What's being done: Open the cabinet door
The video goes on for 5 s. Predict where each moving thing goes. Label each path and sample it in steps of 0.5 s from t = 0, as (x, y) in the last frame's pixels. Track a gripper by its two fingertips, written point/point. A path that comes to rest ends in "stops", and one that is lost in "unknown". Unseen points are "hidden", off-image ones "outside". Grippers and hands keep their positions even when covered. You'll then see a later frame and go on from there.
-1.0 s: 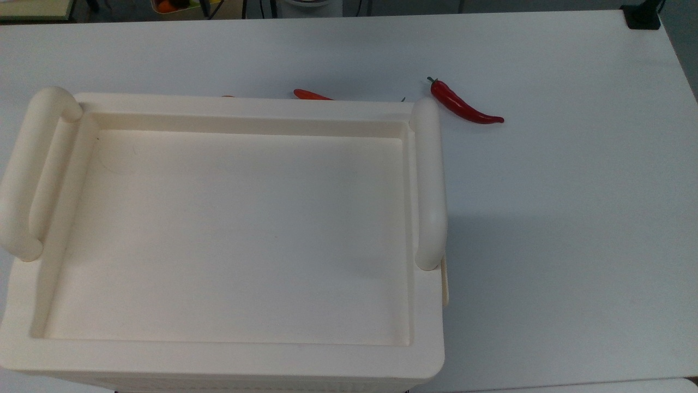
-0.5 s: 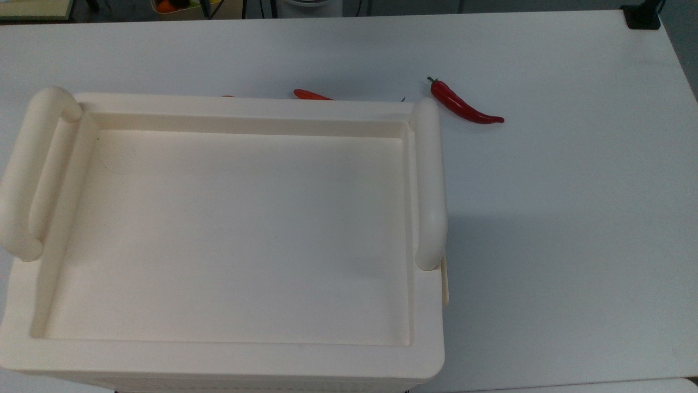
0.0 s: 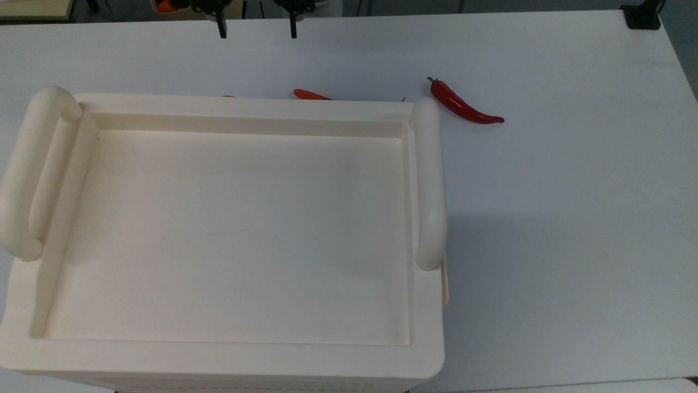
cream cabinet door: hidden hidden hidden hidden hidden hidden hidden (262, 145) (259, 141) (247, 124) (199, 101)
gripper: (228, 34)/(291, 35) (262, 75)/(332, 80) (308, 136)/(379, 145) (335, 158)/(384, 164) (352, 161)/(373, 164) (355, 152)/(366, 154) (320, 101)/(361, 110) (296, 51)/(370, 68) (316, 79)/(397, 89) (304, 85)/(377, 98) (241, 30)/(311, 38)

